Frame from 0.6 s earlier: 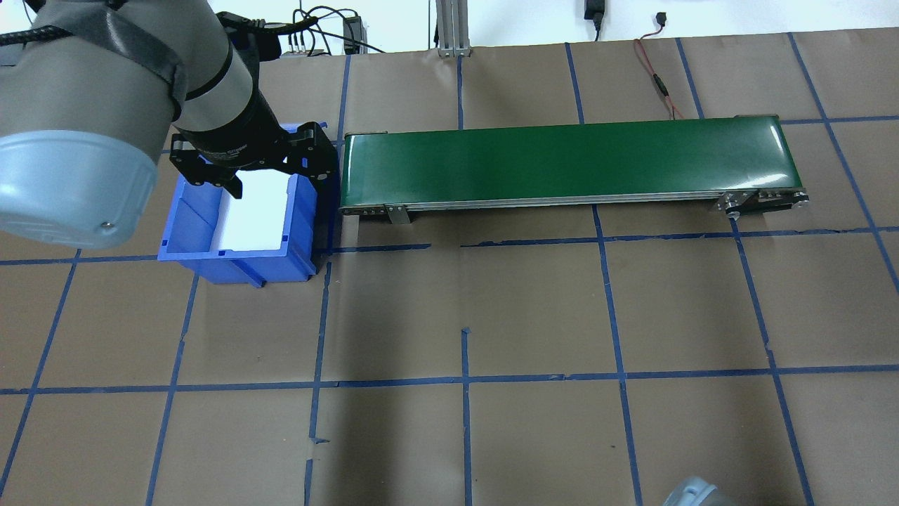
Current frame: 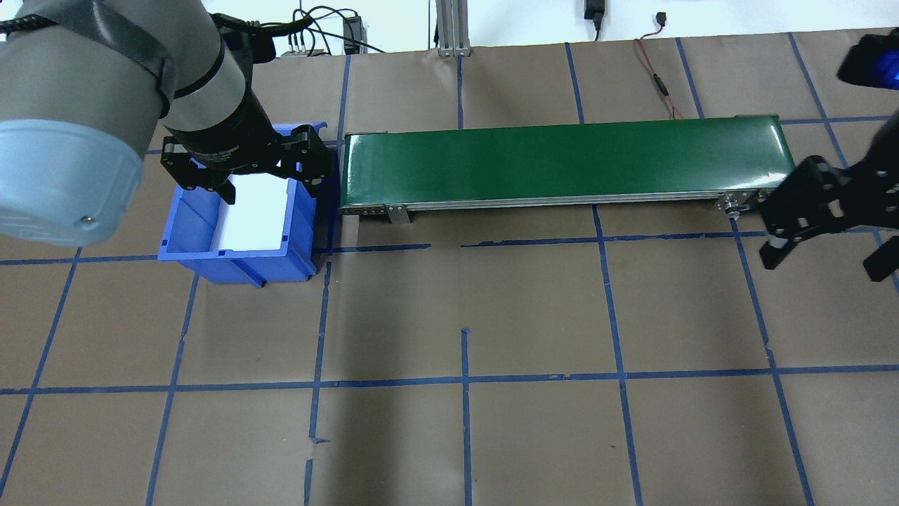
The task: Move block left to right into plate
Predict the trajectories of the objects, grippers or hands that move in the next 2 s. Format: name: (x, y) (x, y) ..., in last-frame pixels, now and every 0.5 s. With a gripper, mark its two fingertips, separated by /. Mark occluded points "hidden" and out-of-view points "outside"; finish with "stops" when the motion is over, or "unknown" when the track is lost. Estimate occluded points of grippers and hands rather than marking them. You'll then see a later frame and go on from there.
robot's left gripper: (236, 196)/(312, 190) (225, 201)/(303, 196) (208, 199)/(289, 192) stops
robot's right gripper: (777, 260)/(876, 271) (671, 205)/(770, 210) (636, 135)/(725, 143) stops

